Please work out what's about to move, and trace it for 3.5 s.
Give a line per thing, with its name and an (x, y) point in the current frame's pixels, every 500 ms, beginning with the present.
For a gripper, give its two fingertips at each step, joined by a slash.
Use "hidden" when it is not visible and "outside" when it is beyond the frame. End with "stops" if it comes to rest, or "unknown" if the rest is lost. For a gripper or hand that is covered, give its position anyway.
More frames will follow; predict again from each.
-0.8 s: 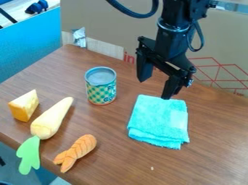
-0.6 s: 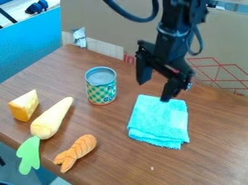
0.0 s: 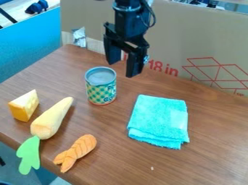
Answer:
green checkered can: (101, 85) (101, 85) (101, 85) (102, 85) (102, 85) (95, 79) (79, 74) (65, 71)
black robot gripper: (113, 62)/(131, 75) (110, 70)/(126, 84) (107, 73)/(123, 85) (104, 75)/(119, 87) (101, 77)/(116, 88) (88, 71)/(104, 83) (68, 67)/(85, 78) (53, 63)/(71, 72)

